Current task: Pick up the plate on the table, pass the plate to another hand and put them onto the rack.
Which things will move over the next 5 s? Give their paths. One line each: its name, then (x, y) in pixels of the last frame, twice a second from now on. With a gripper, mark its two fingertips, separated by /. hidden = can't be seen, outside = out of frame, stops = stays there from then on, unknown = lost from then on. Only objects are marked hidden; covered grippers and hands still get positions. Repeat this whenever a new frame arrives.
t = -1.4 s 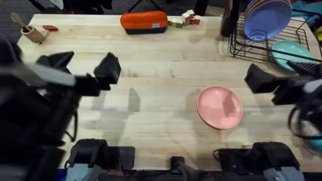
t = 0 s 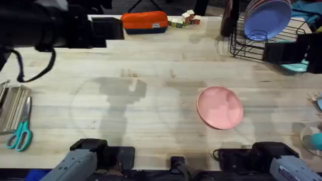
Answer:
pink plate: (220, 108) (220, 108) (220, 108) (220, 108) (220, 108) (219, 107) (216, 106) (214, 102) (202, 86) (191, 62) (178, 33)
robot's left gripper: (82, 33)/(115, 32) (138, 45)/(167, 51) (172, 60)/(199, 68) (183, 78)/(208, 86) (188, 86)/(211, 93) (184, 89)/(206, 95) (191, 91)/(202, 94) (198, 92)/(198, 92) (186, 74)/(186, 74) (179, 47)/(179, 47) (161, 17)/(161, 17)
robot's right gripper: (269, 48)/(308, 47) (299, 45)/outside (301, 45)/outside (302, 45)/outside (302, 45)/outside (302, 45)/outside (302, 45)/outside (302, 45)/outside (302, 45)/outside (302, 45)/outside (299, 44)/outside

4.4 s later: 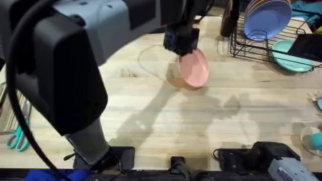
pink plate: (193, 67) (180, 38) (169, 27) (177, 30) (179, 30) stops
robot's left gripper: (181, 52)/(181, 52) (165, 24)/(165, 24) (148, 12)/(148, 12) (154, 15)/(154, 15) (156, 15)/(156, 15) stops
robot's right gripper: (302, 45)/outside (301, 44)/outside (277, 45)/(312, 58) (256, 27)/(280, 41) (242, 20)/(259, 36) (241, 19)/(256, 36) (241, 16)/(254, 36) (217, 21)/(234, 38) (196, 31)/(214, 42) (196, 35)/(208, 42) (199, 38)/(205, 41)

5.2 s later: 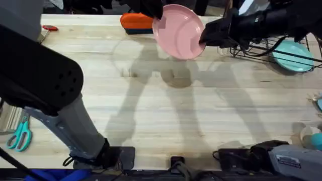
pink plate: (179, 32) (178, 33) (179, 40) (186, 42) (202, 36) (234, 20) (277, 6) (296, 3) (291, 4) (281, 9) (274, 16)
robot's left gripper: (158, 15)/(158, 15) (158, 15)/(158, 15) (147, 19)/(173, 10) (124, 8)/(153, 1) outside outside stops
robot's right gripper: (202, 39)/(203, 40) (202, 39)/(202, 39) (203, 40)/(203, 40) (208, 39)/(208, 39) (225, 31)/(225, 31) (261, 8)/(261, 8) outside outside outside outside outside

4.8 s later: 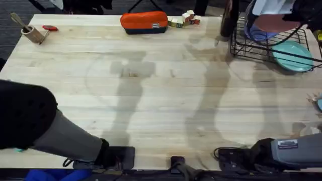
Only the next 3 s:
pink plate: (277, 14) (271, 20) (267, 24) stops
robot's right gripper: outside (281, 3)/(281, 3) (275, 11)/(275, 11) (274, 13)/(276, 8) (276, 11)/(279, 4) (280, 14)/outside (267, 18)/outside

